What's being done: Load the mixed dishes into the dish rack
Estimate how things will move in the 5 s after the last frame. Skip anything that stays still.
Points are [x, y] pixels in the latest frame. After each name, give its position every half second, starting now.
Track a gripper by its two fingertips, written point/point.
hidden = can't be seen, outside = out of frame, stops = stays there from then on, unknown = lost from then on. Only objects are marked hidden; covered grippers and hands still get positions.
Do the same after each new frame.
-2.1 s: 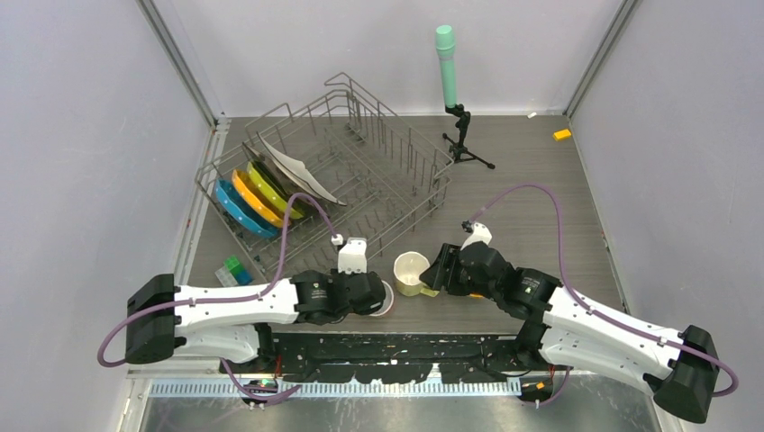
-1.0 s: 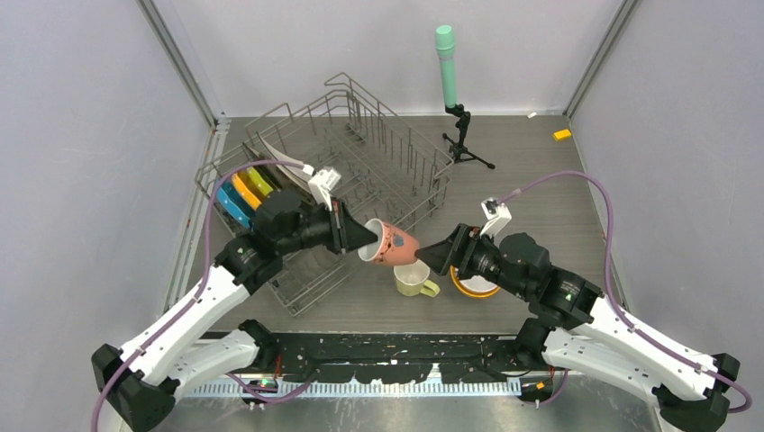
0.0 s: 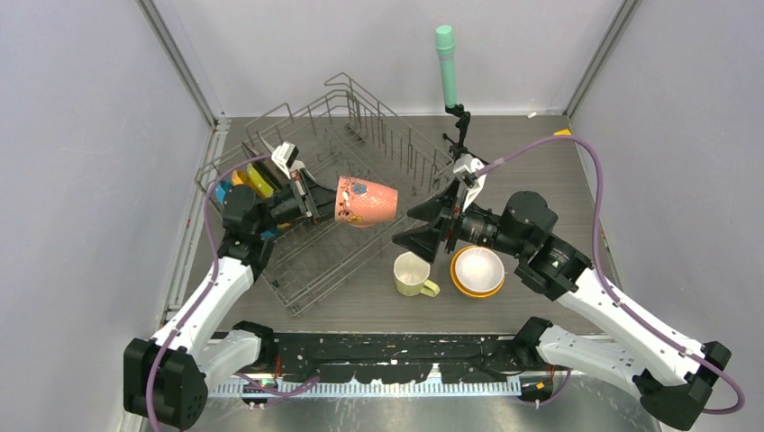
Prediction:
pink patterned mug: [365, 202] [366, 205] [366, 208] [366, 208] [363, 212] [361, 215] [358, 216] [351, 211] [343, 213] [332, 235] [329, 242]
robot's left gripper: [357, 199]/[357, 199] [359, 206]/[359, 205] [360, 206]/[360, 205] [360, 206]/[359, 205] [359, 208]/[359, 207] [351, 223]/[355, 219] [334, 233]/[343, 229] [312, 234]/[326, 231] [275, 234]/[297, 228] [250, 237]/[277, 226] [247, 237]/[274, 226]
robot's right gripper: [394, 235]/[408, 211] [378, 234]/[389, 205] [374, 222]/[382, 195] [367, 222]/[375, 195] [365, 219]/[372, 197] [362, 221]/[373, 209] [359, 215]/[374, 209] [351, 209]/[368, 203] [339, 210]/[359, 200] [323, 238]/[342, 221] [318, 244]/[337, 224]

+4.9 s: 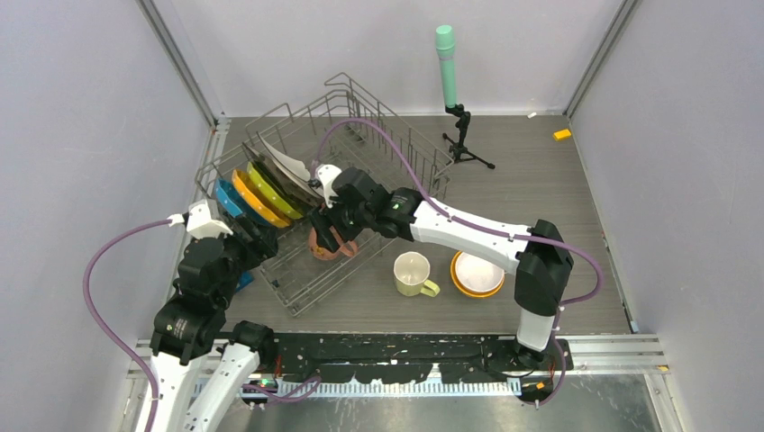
robot's right gripper: [320, 243]/[339, 223] [318, 246]/[337, 225] [312, 248]/[330, 228] [312, 250]/[331, 229] [314, 247]/[333, 226] [304, 255]/[324, 232] [307, 253]/[327, 231] [308, 254]/[328, 233] [310, 253]/[329, 232] [311, 246]/[331, 225] [314, 258]/[333, 238]

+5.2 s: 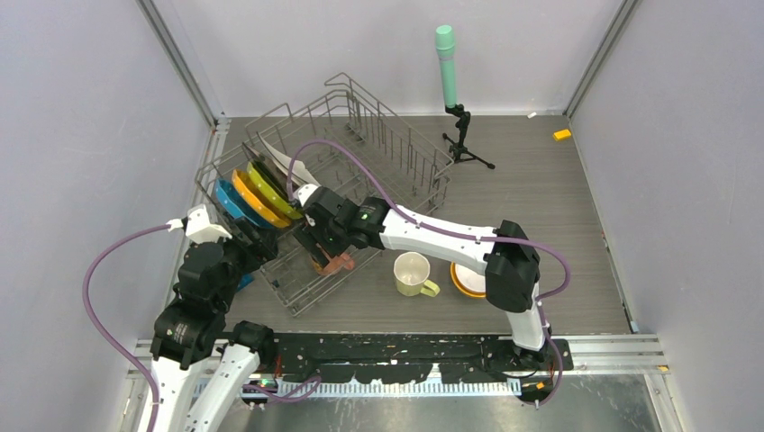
robot's left gripper: [247, 240]/[274, 228] [247, 241]/[274, 228] [248, 241]/[275, 229] [248, 241]/[275, 229] [248, 241]/[275, 229] [261, 237]/[289, 228] [299, 227]/[320, 226] [348, 249]/[370, 257] [378, 262]/[404, 267] [387, 273]/[405, 273] [396, 273]/[397, 273]
robot's right gripper: [317, 258]/[336, 238] [316, 259]/[335, 239] [316, 261]/[335, 239] [322, 266]/[335, 239] [321, 260]/[335, 231] [354, 237]/[381, 215] [419, 253]/[447, 249] [433, 261]/[455, 261] [439, 255]/[459, 256] stops

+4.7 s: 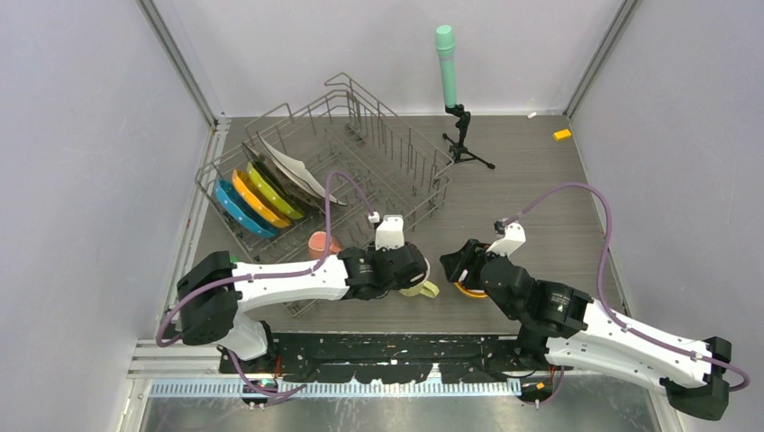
pale yellow mug: [413, 274] [411, 280] [408, 280] [399, 253] [387, 227] [382, 228] [380, 236] stops
robot's left gripper: [391, 272]/[404, 273] [395, 274]/[396, 274] [396, 264]/[397, 265] [382, 234]/[383, 234] [374, 216]/[374, 217] [369, 208]/[368, 208] [366, 223]/[366, 224] [365, 214]/[365, 214] [364, 224]/[364, 224] stops
robot's right gripper: [442, 258]/[462, 260] [441, 258]/[462, 260] [433, 261]/[454, 260] [421, 269]/[436, 260] [399, 271]/[410, 256] [392, 244]/[389, 235] [394, 237]/[391, 229] [384, 223]/[379, 220] [386, 239]/[381, 233] stops

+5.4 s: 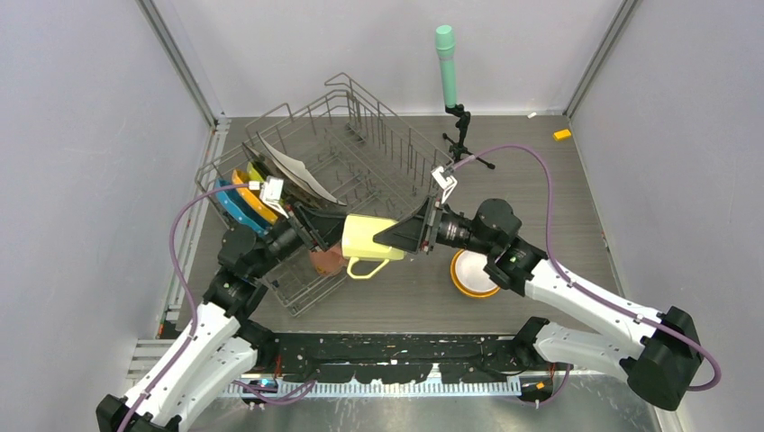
pale yellow mug: [374, 240] [359, 223] [353, 214] [356, 217] [362, 226] stops
robot's left gripper: [345, 213]/[354, 216] [310, 222]/[334, 218] [288, 232]/[319, 227] [279, 237]/[312, 231] [278, 238]/[311, 232] [277, 238]/[310, 233] [277, 238]/[310, 233] [279, 238]/[311, 233] [293, 235]/[322, 234] [324, 230]/[347, 235] [338, 228]/[360, 237]
robot's right gripper: [375, 237]/[381, 234] [354, 217]/[371, 216] [346, 210]/[370, 208] [340, 216]/[367, 201] [350, 228]/[372, 205] [351, 235]/[371, 213] [350, 235]/[373, 211] [348, 224]/[374, 201] [381, 202]/[417, 190] [451, 228]/[485, 237] [484, 246]/[510, 258]

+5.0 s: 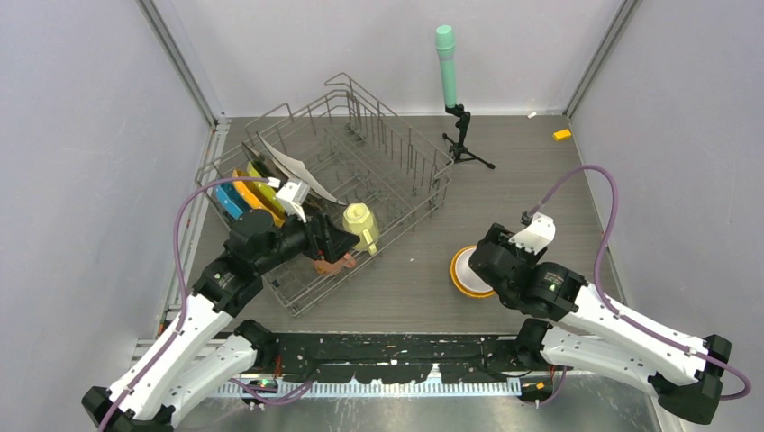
robot's right gripper: [481, 243]/[509, 255] [496, 267]/[508, 273] [493, 273]/[504, 278] [493, 273]/[504, 278] [492, 276]/[502, 280] [492, 276]/[502, 281] [491, 278]/[498, 282] [494, 277]/[495, 277] [500, 275]/[501, 275] stops

